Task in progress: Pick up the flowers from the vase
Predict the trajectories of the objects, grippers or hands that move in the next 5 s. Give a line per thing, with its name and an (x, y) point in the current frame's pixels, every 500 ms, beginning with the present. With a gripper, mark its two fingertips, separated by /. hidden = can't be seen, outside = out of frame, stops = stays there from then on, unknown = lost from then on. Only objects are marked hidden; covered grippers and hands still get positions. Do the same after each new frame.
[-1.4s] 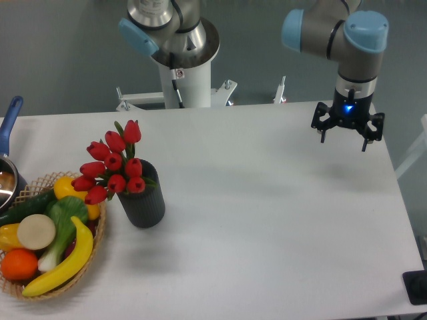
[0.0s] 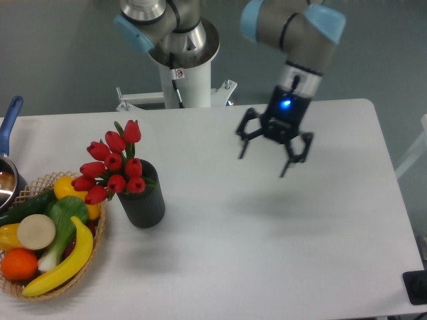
bouquet of red tulips: (113, 165) (113, 165) (113, 165) (112, 164) (111, 166) (107, 162) (106, 152) (116, 134) (130, 121) (167, 112) (238, 159)
gripper: (284, 172)/(245, 156) (204, 185)/(172, 158) (159, 188)/(132, 157) (158, 197)/(133, 166) (139, 189)/(131, 178) (133, 177)/(133, 177) (133, 169)/(133, 169) (138, 150)/(138, 150) (147, 138)/(147, 138) (174, 127)/(174, 127) (252, 159)/(252, 159)

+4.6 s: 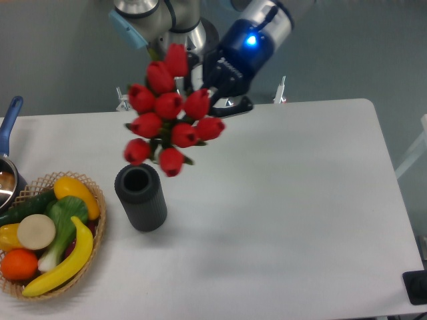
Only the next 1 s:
bouquet of red tulips: (171, 111) (246, 165) (319, 177)
gripper: (182, 127)/(182, 127) (263, 162)/(263, 162) (331, 163)/(331, 163)

